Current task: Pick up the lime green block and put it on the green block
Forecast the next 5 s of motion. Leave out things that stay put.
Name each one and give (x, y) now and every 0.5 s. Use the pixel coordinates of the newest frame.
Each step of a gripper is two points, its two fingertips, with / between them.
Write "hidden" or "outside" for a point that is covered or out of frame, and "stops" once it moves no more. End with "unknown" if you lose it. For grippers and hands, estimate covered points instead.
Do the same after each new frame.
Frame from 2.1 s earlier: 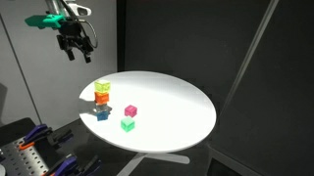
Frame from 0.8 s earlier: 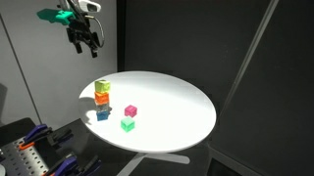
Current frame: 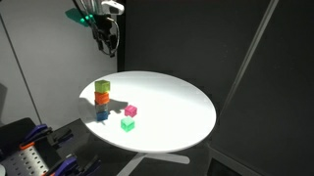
gripper: (112, 57)/(102, 51) (111, 66)/(102, 59) (110, 72)/(102, 65) (107, 76)/(99, 69) (107, 79)/(98, 73) (107, 79)/(98, 73) (108, 81)/(98, 75) (107, 82)/(98, 77) (105, 83)/(95, 77) (106, 85)/(96, 80) (106, 88)/(96, 83)

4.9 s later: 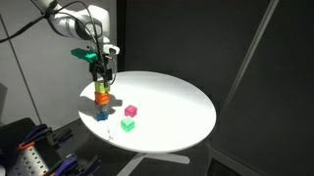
lime green block: (103, 87) (102, 86) (105, 83) (113, 85) (120, 90) (125, 97) (129, 102) (129, 108) (129, 113) stops
gripper: (106, 87)/(96, 82) (105, 88)/(99, 85) (108, 85)/(102, 82) (114, 87)/(110, 84) (120, 93)/(116, 88) (125, 100)/(122, 95) (129, 105)/(126, 100) (129, 110)/(126, 105) (129, 116)/(125, 110) stops

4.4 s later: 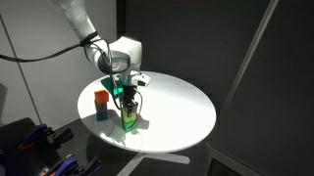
gripper: (129, 117)/(125, 111) (130, 116)/(125, 110) (130, 115)/(125, 110) (130, 116)/(125, 111) (130, 117)/(125, 111) (131, 117)/(123, 109) (132, 117)/(123, 108) (132, 111)/(123, 102) (123, 101)/(114, 93) (116, 92)/(105, 86) (104, 86)/(93, 80)

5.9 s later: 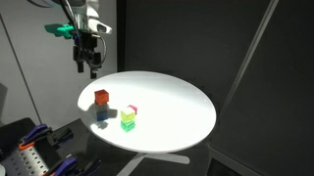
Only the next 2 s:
gripper: (93, 79)/(81, 73) (89, 72)/(78, 66) (87, 66)/(76, 59) (86, 63)/(73, 57) (86, 63)/(73, 57)

